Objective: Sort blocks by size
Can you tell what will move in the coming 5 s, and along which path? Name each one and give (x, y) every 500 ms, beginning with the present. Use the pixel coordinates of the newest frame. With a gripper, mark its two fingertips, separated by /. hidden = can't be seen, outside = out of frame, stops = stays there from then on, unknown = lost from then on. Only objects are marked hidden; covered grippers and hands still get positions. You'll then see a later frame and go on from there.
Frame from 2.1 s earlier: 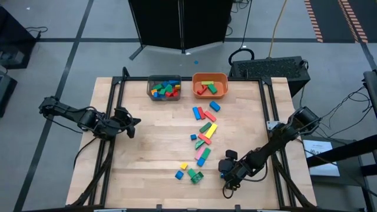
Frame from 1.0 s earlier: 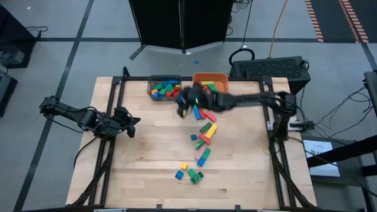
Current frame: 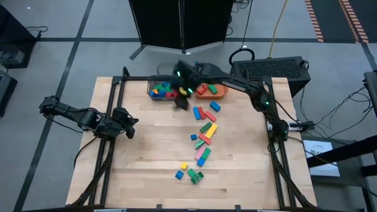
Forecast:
dark green toy brick: (197, 177) (197, 177) (197, 177) (197, 177) (197, 177) (197, 177) (191, 171) (179, 151) (168, 80) (167, 77) hidden
green cube: (191, 173) (191, 173) (191, 173) (191, 173) (191, 173) (191, 173) (189, 170) (188, 167) stops
robot's right gripper: (173, 110)/(174, 103) (215, 161)/(211, 152) (219, 139)/(219, 132) (204, 177)/(200, 169) (200, 183)/(195, 170) (200, 180)/(196, 170) (197, 175)/(196, 171) (183, 152)/(183, 147) (172, 85)/(174, 81) (169, 80)/(172, 77) (167, 102)/(170, 95)

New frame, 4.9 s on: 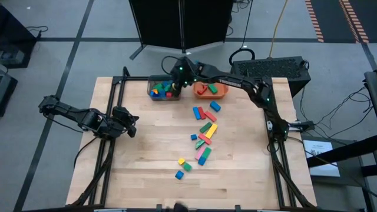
robot's right gripper: (167, 90)/(172, 82) (181, 154)/(178, 145) (185, 161)/(182, 152) (182, 164)/(178, 155) (181, 165)/(179, 158) (178, 154)/(177, 153) (162, 106)/(162, 106) (169, 83)/(169, 83) (168, 91)/(170, 86) (183, 156)/(180, 151) (183, 182)/(175, 175)

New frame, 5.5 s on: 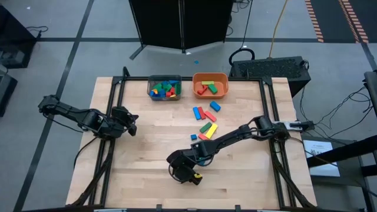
robot's right gripper: (180, 183)/(172, 176) (179, 180)/(174, 173) (176, 175)/(174, 172) (156, 126)/(155, 122) (163, 85)/(165, 82) (162, 93)/(166, 85) (184, 159)/(181, 150) (190, 176)/(185, 166) (189, 174)/(187, 165) (182, 162)/(181, 156) (155, 101)/(157, 96)

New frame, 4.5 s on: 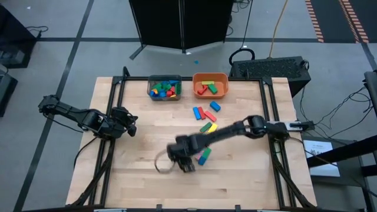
small blue cube: hidden (193, 137) (193, 137) (193, 137) (193, 137) (193, 137) hidden hidden (156, 117) stops
robot's right gripper: (182, 162)/(181, 156) (155, 101)/(157, 96) (160, 86)/(164, 82) (154, 89)/(160, 82) (184, 140)/(184, 130) (193, 142)/(193, 132) (195, 135)/(195, 134) (166, 109)/(166, 109) (164, 79)/(164, 79) (151, 117)/(152, 108) (152, 117)/(153, 107)

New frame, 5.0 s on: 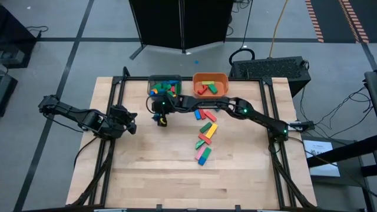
robot's right gripper: (152, 117)/(153, 107) (154, 121)/(154, 113) (155, 126)/(156, 122) (155, 127)/(155, 126) (163, 126)/(163, 126) (171, 130)/(170, 125) (170, 124)/(176, 114) (168, 126)/(177, 120) (169, 133)/(177, 127) (173, 131)/(176, 129) (163, 99)/(165, 97)

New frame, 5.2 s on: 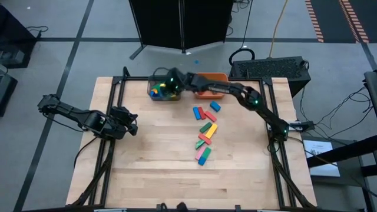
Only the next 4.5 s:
green wedge block: (200, 144) (200, 144) (200, 144) hidden hidden hidden (167, 87) stops
robot's right gripper: (166, 88)/(169, 87) (163, 91)/(170, 87) (189, 119)/(190, 112) (195, 146)/(193, 138) (196, 146)/(195, 140) (183, 136)/(183, 133) (164, 75)/(165, 73) (165, 83)/(170, 79) (181, 117)/(181, 111) (207, 162)/(203, 155)

